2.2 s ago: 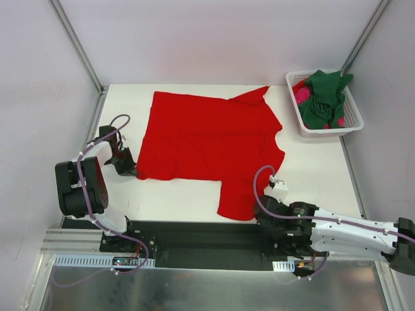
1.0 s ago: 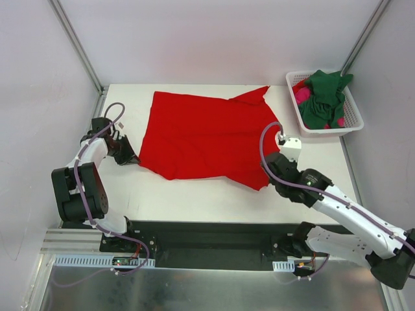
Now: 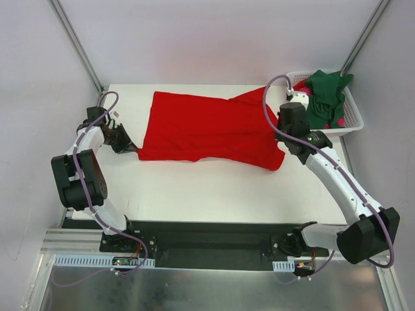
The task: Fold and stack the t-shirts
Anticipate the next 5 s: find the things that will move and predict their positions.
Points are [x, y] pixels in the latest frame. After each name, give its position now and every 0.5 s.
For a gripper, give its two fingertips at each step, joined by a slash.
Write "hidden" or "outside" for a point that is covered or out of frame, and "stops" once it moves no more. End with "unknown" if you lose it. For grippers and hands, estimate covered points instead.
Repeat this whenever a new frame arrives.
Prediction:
robot's left gripper: [138, 148]/[138, 148] [137, 138]/[137, 138] [139, 132]/[139, 132] [144, 128]/[144, 128] [148, 126]/[148, 126] [147, 123]/[147, 123] [148, 123]/[149, 122] [144, 126]/[152, 120] [144, 138]/[148, 135] [162, 134]/[162, 134] [164, 135]/[164, 135]
robot's right gripper: [283, 130]/[283, 130] [278, 115]/[278, 115] [276, 109]/[276, 109] [275, 108]/[275, 108] [279, 107]/[279, 107] [282, 105]/[282, 105] [280, 102]/[285, 102] [273, 107]/[290, 109] [267, 133]/[283, 136] [263, 149]/[263, 149] [259, 150]/[259, 150]

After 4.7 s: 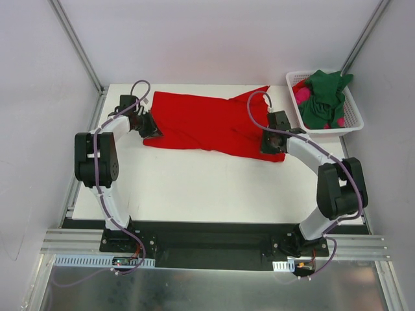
red t-shirt: [215, 124] [215, 124] [215, 125] [214, 127] [212, 133] [210, 140] [209, 143] stops
robot's left gripper: [164, 134]/[164, 134] [164, 135]/[164, 135] [164, 141]/[164, 141] [160, 146]/[160, 146] [155, 153]/[155, 153] [153, 164]/[153, 164] [149, 168]/[149, 168] [147, 159]/[147, 159] [161, 148]/[162, 148] stops
robot's right gripper: [262, 152]/[262, 152] [258, 145]/[258, 145] [258, 152]/[258, 152] [259, 157]/[259, 157] [263, 169]/[263, 169] [266, 173]/[266, 173] [271, 179]/[271, 179] [276, 172]/[276, 172] [262, 161]/[269, 162] [251, 156]/[252, 156] [261, 157]/[261, 157]

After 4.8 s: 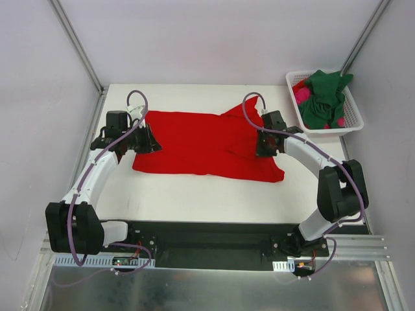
robot's right gripper: [257, 156]/[257, 156] [262, 159]/[262, 159] [261, 158]/[261, 158] [259, 156]/[259, 156] [256, 151]/[256, 151] [247, 141]/[247, 141] [241, 134]/[241, 134] [247, 141]/[247, 141] [251, 141]/[251, 141] stops

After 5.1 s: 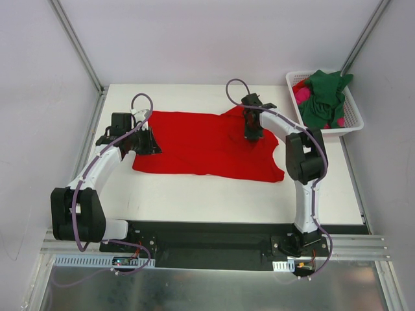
robot's left gripper: [162, 150]/[162, 150] [162, 150]/[162, 150] [162, 151]/[162, 151] [166, 149]/[166, 149] [216, 145]/[216, 145] [235, 153]/[235, 153] [240, 142]/[240, 142] [239, 142]/[239, 142] [240, 138]/[240, 138] [239, 132]/[239, 132] [229, 126]/[229, 126]
robot's right gripper: [251, 141]/[251, 141] [250, 140]/[250, 140] [251, 135]/[251, 135] [255, 135]/[255, 135] [266, 143]/[266, 143] [272, 150]/[272, 150] [275, 157]/[275, 157] [277, 159]/[277, 159] [278, 162]/[278, 162] stops

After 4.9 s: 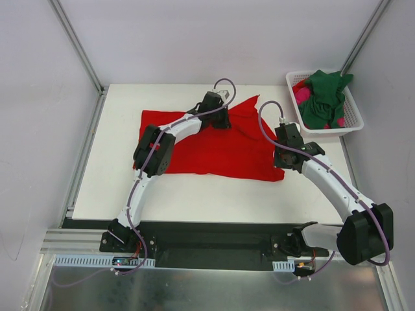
robot's left gripper: [231, 126]/[231, 126] [223, 120]/[223, 120] [207, 131]/[207, 131] [195, 133]/[195, 133] [190, 135]/[190, 135] [187, 136]/[187, 136] [187, 135]/[187, 135] [185, 135]/[185, 135] [185, 135]/[185, 135] stops
robot's right gripper: [279, 164]/[279, 164] [279, 165]/[279, 165] [258, 154]/[258, 154] [247, 140]/[247, 140] [246, 132]/[246, 132] [247, 134]/[247, 134] [247, 135]/[247, 135] [247, 137]/[247, 137] [252, 134]/[252, 134] [257, 130]/[257, 130] [255, 123]/[255, 123]

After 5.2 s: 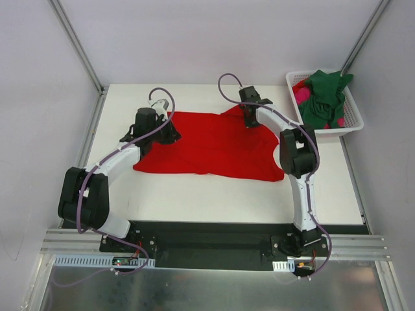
red t-shirt: [209, 143] [209, 143] [209, 143] [209, 143] [209, 143] [209, 143] [209, 143] [210, 145] [211, 149] [212, 152] [212, 152]
robot's left gripper: [181, 135]/[181, 135] [179, 136]/[179, 136] [170, 140]/[171, 140] [157, 154]/[159, 153] [144, 160]/[146, 160] [153, 159]/[153, 159] [166, 155]/[166, 155] [168, 164]/[168, 164] [165, 173]/[165, 173] [162, 175]/[162, 175] [165, 162]/[165, 162]
robot's right gripper: [255, 126]/[255, 126] [254, 128]/[259, 127] [256, 134]/[271, 133] [262, 163]/[277, 163] [265, 170]/[280, 171] [267, 162]/[267, 162] [246, 155]/[246, 155] [245, 164]/[245, 164] [245, 172]/[245, 172] [245, 177]/[245, 177] [245, 178]/[245, 178]

